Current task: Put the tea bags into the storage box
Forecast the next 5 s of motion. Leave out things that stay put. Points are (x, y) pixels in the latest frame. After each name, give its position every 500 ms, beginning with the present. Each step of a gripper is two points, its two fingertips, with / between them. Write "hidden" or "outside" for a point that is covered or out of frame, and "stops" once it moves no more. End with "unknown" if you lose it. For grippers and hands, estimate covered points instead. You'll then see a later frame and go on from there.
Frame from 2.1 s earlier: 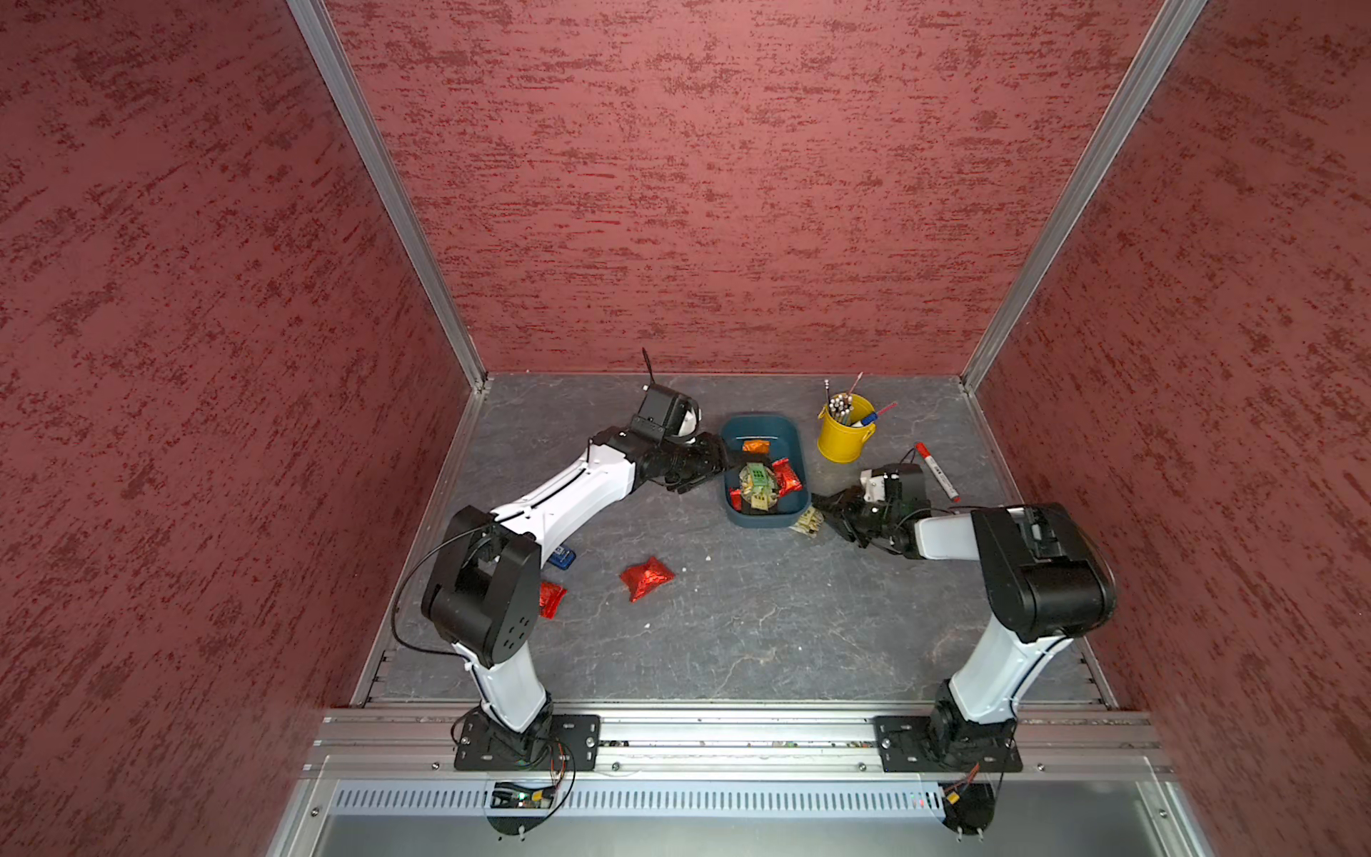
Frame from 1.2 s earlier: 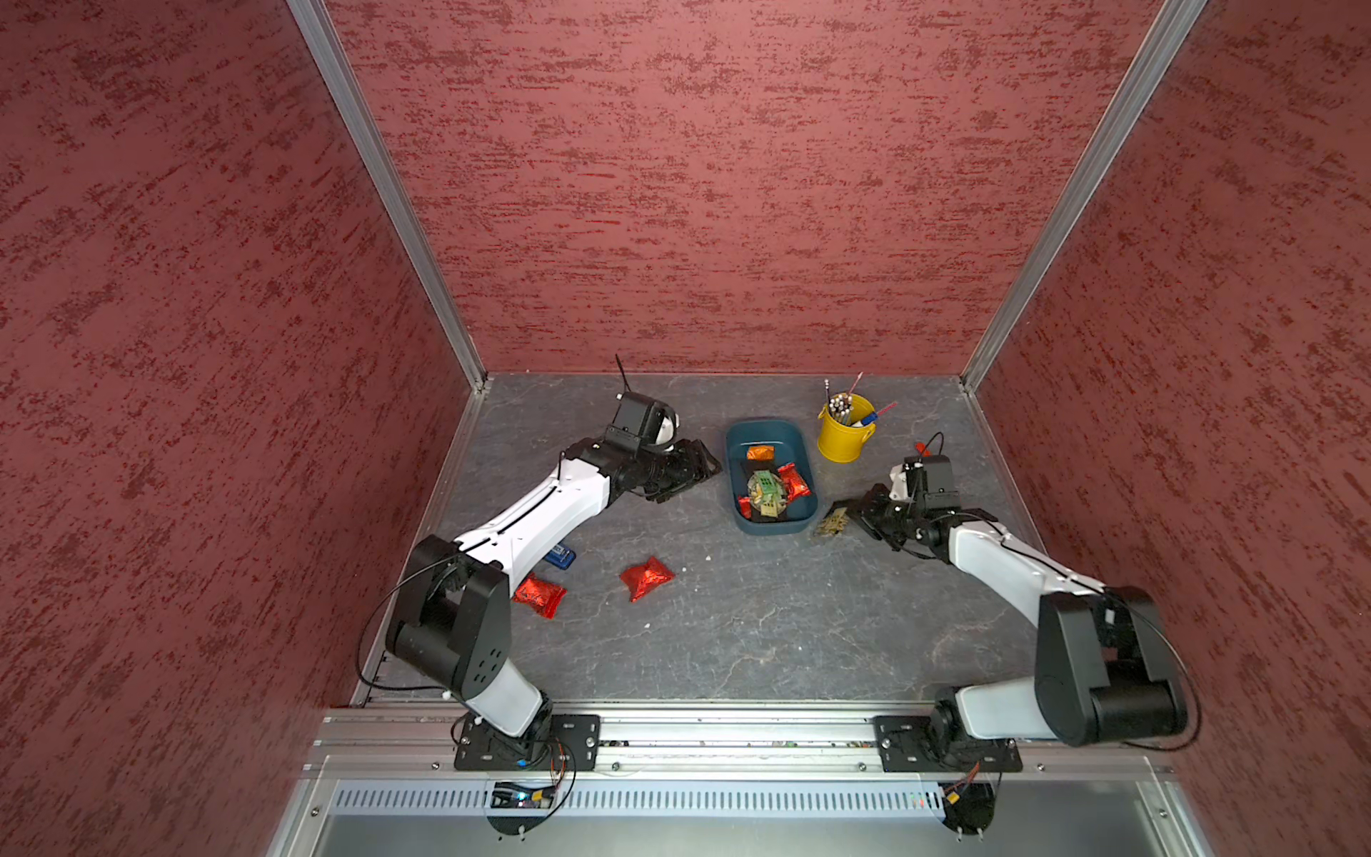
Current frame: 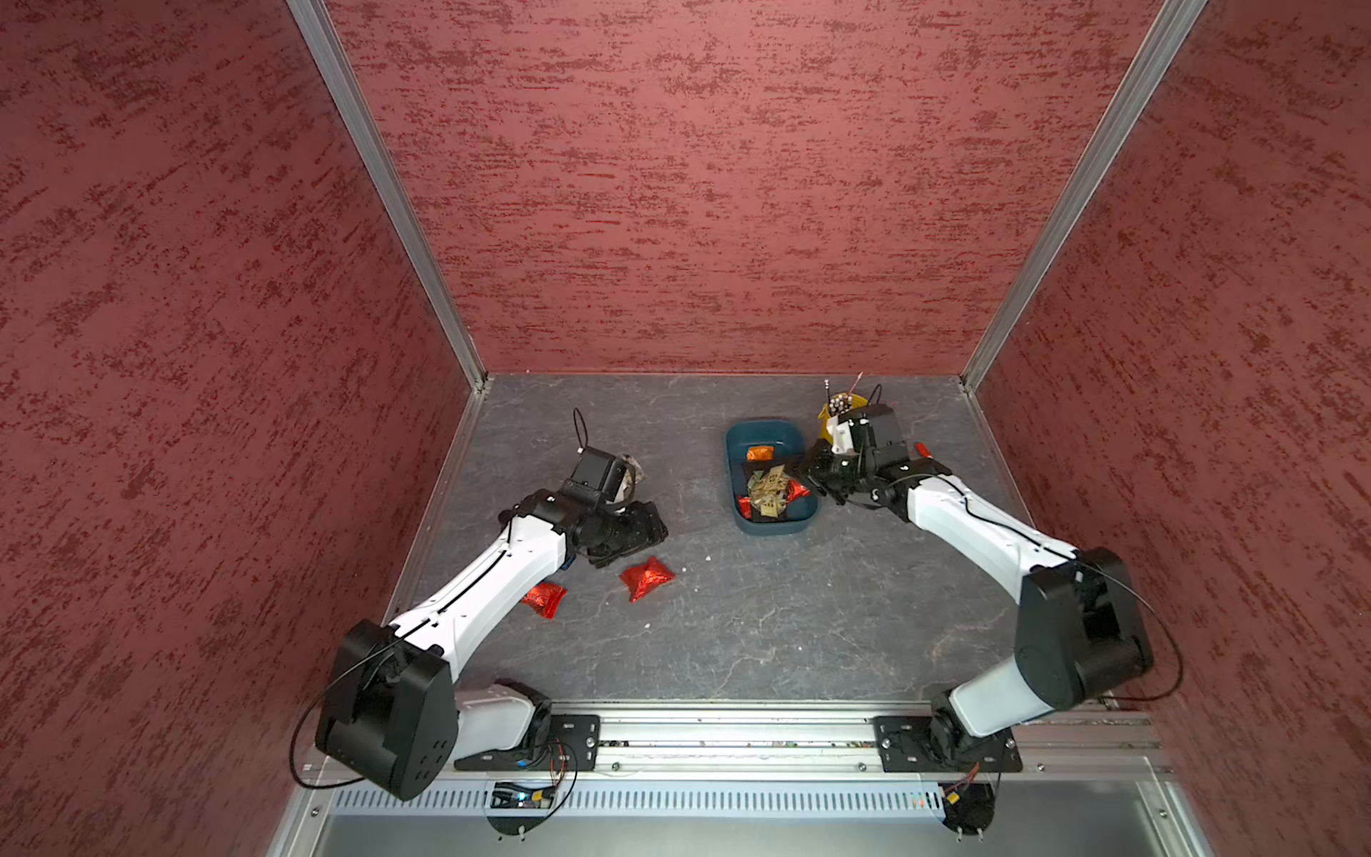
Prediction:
red tea bag: (645, 576) (645, 576) (647, 581) (647, 582) (647, 585) (668, 555) (700, 510) (752, 467) (743, 454) (743, 454) hidden
robot's left gripper: (628, 549)/(665, 533) (623, 572)/(664, 555) (628, 584)/(672, 573) (628, 582)/(672, 574) (633, 586)/(672, 581) (641, 577)/(672, 573) (685, 510)/(715, 504) (737, 462)/(768, 456) (696, 447)/(735, 437) (563, 557)/(618, 531) (518, 627)/(568, 583)
robot's right gripper: (788, 469)/(788, 470) (773, 464)/(787, 478) (791, 454)/(816, 473) (798, 461)/(825, 480) (804, 461)/(831, 479) (810, 468)/(837, 487) (824, 480)/(851, 500) (829, 490)/(856, 510) (815, 508)/(842, 527) (729, 514)/(757, 526) (696, 479)/(722, 489)

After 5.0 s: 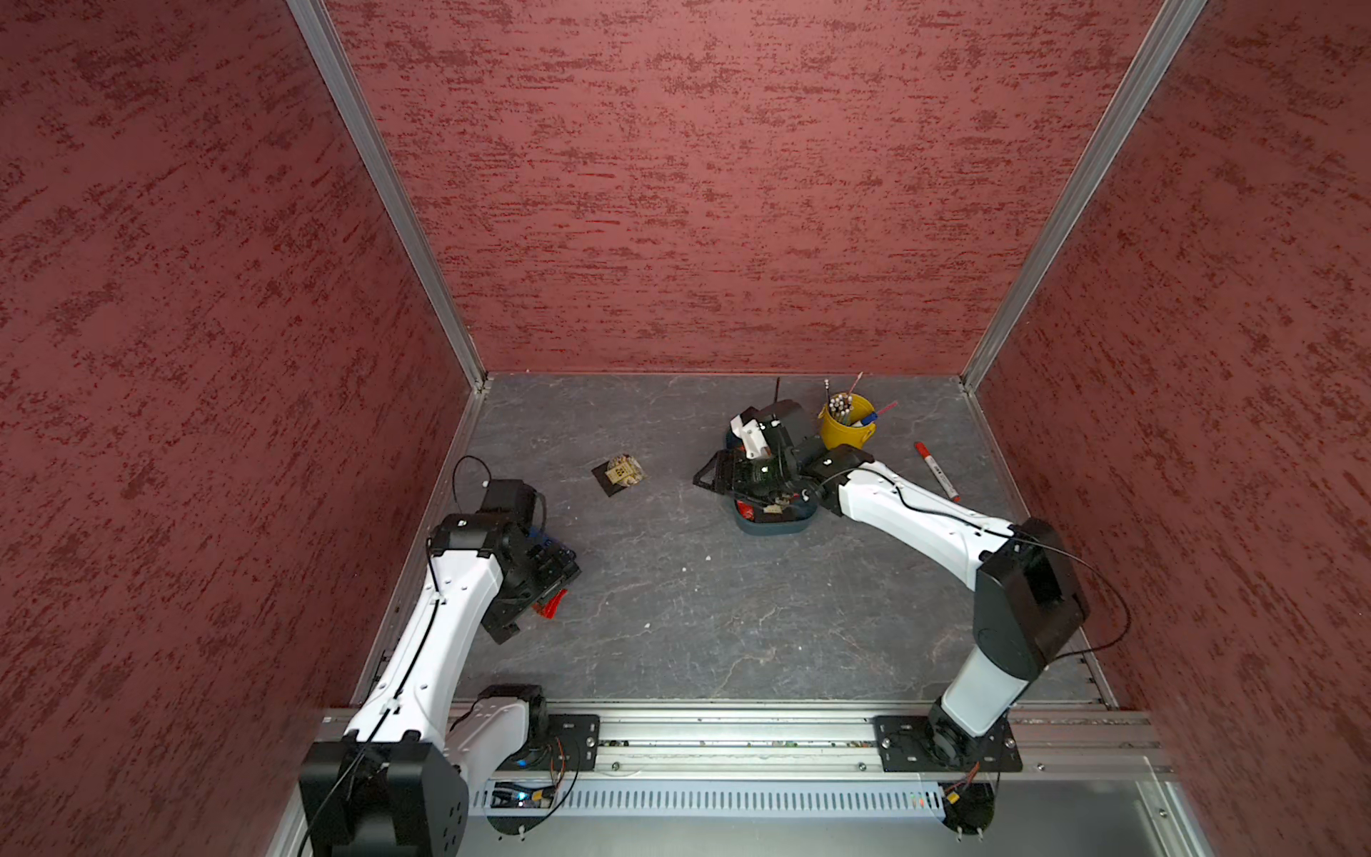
red tea bag: (540, 596) (540, 596) (540, 596) (545, 596) (549, 598) (556, 598) (589, 587) (692, 488) (765, 454) (786, 447) (788, 446)
robot's left gripper: (518, 627)/(568, 583) (514, 613)/(553, 568) (520, 601)/(551, 567) (526, 602)/(553, 574) (531, 605)/(554, 584) (539, 601)/(560, 584) (571, 585)/(595, 570) (674, 484)/(697, 474) (750, 452)/(773, 442) (747, 452)/(780, 436) (643, 443)/(673, 426)
robot's right gripper: (696, 479)/(722, 489) (709, 471)/(735, 482) (717, 465)/(742, 477) (723, 463)/(748, 475) (733, 462)/(757, 475) (743, 459)/(767, 473) (758, 458)/(782, 472) (794, 477)/(820, 493) (821, 499)/(849, 516) (817, 500)/(845, 518) (750, 481)/(778, 494)

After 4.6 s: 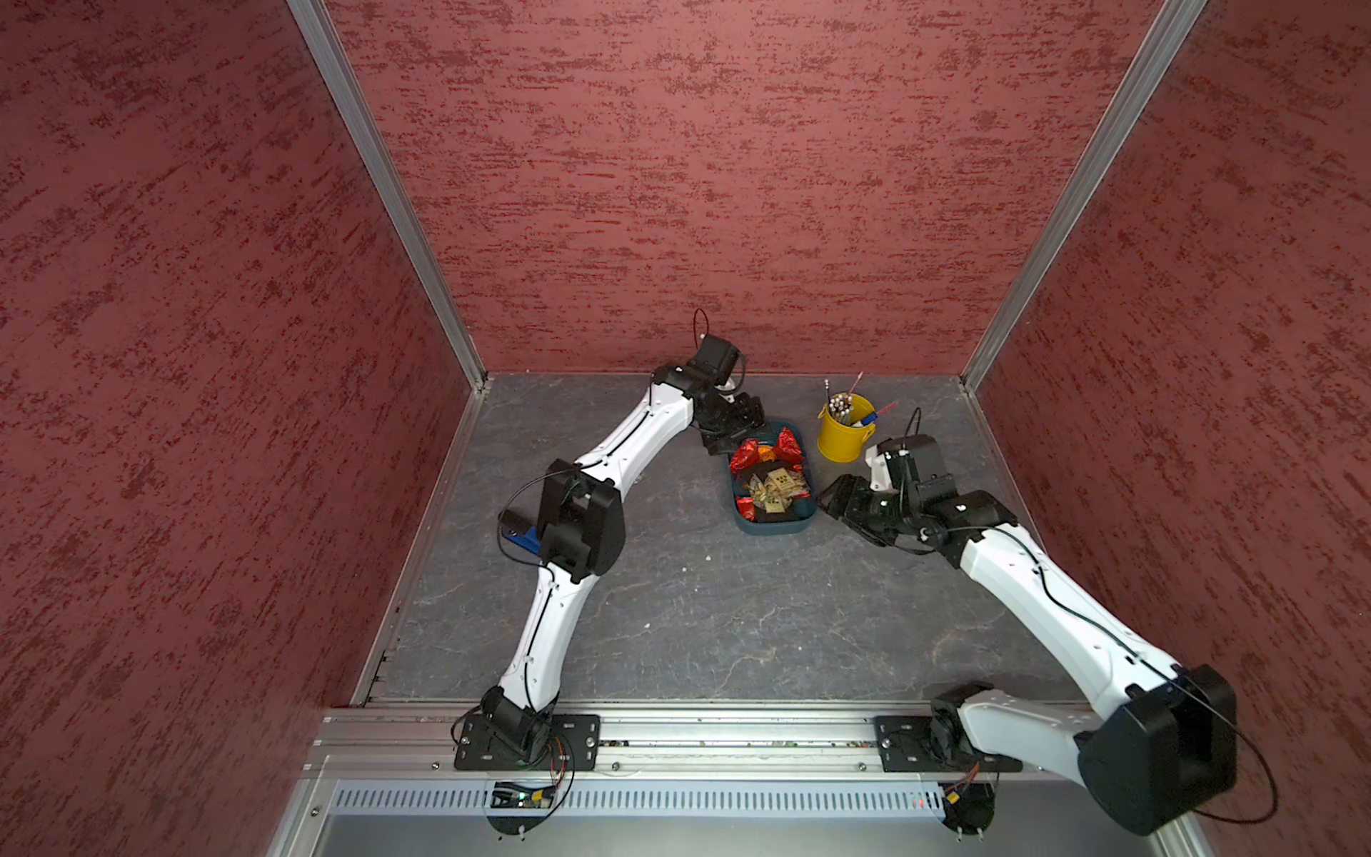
robot's left gripper: (736, 446)/(769, 430) (636, 451)/(664, 436) (605, 462)/(606, 461) (600, 467)/(601, 466) stops
robot's right gripper: (814, 501)/(842, 518) (739, 479)/(767, 491) (670, 476)/(698, 487) (652, 472)/(677, 485) (647, 469)/(670, 484) (646, 471)/(668, 486) (642, 468)/(662, 484) (636, 465)/(655, 481) (624, 459)/(640, 476) (626, 465)/(633, 473) (631, 471)/(633, 473)

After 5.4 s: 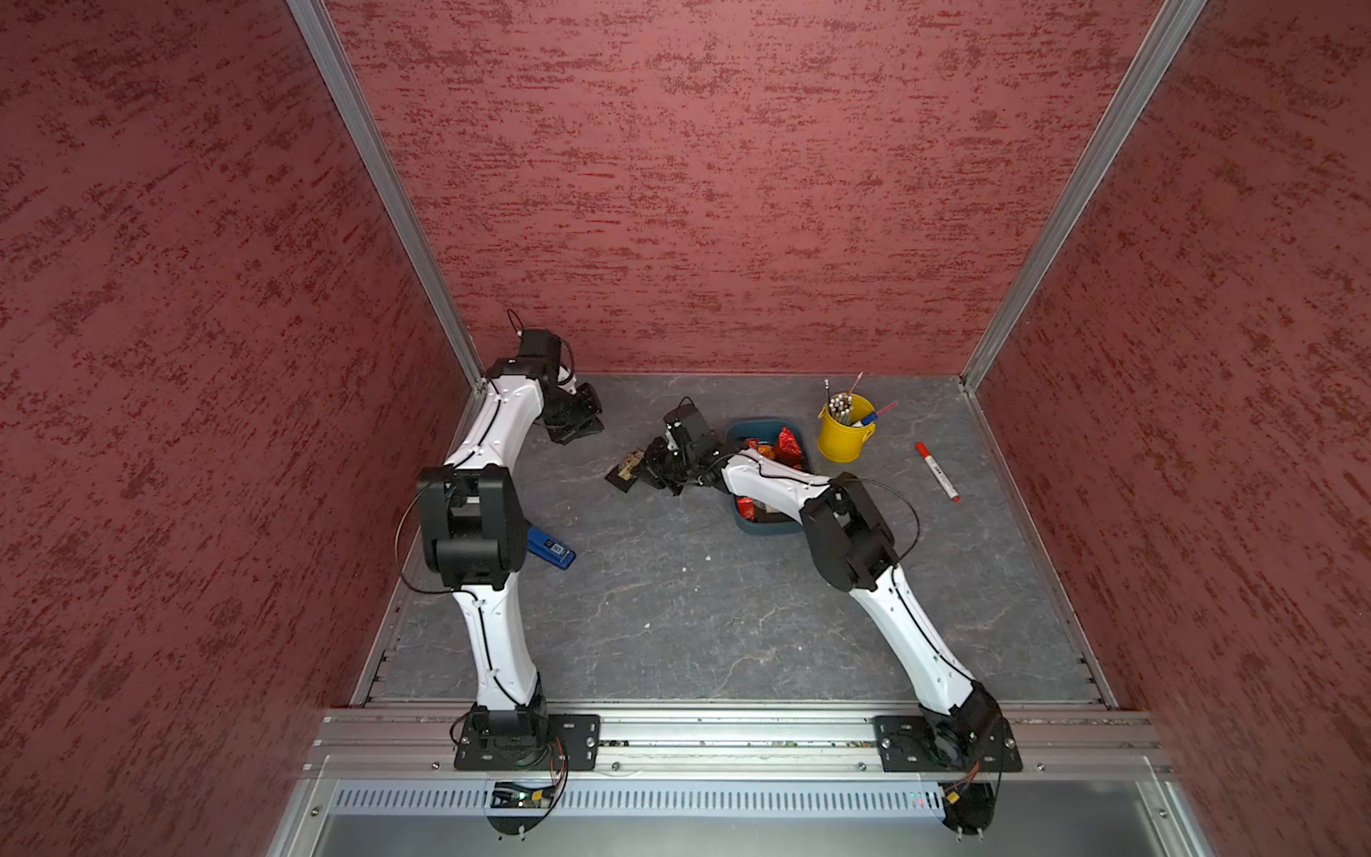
black and gold tea bag: (628, 467) (670, 466) (725, 472) (769, 480) (774, 488) stops
robot's left gripper: (601, 428)/(602, 428) (597, 443)/(598, 442) (604, 474)/(605, 473) (608, 478)/(609, 477) (608, 479)/(610, 478) (563, 496)/(608, 468) (524, 485)/(576, 473) (533, 485)/(583, 481) stops
robot's right gripper: (635, 468)/(637, 470) (672, 441)/(674, 442) (765, 474)/(767, 475) (773, 480)/(780, 489) (781, 469)/(797, 487) (812, 455)/(853, 480) (857, 463)/(915, 473) (901, 479)/(958, 497) (900, 481)/(956, 495) (881, 476)/(934, 482) (878, 476)/(930, 480)

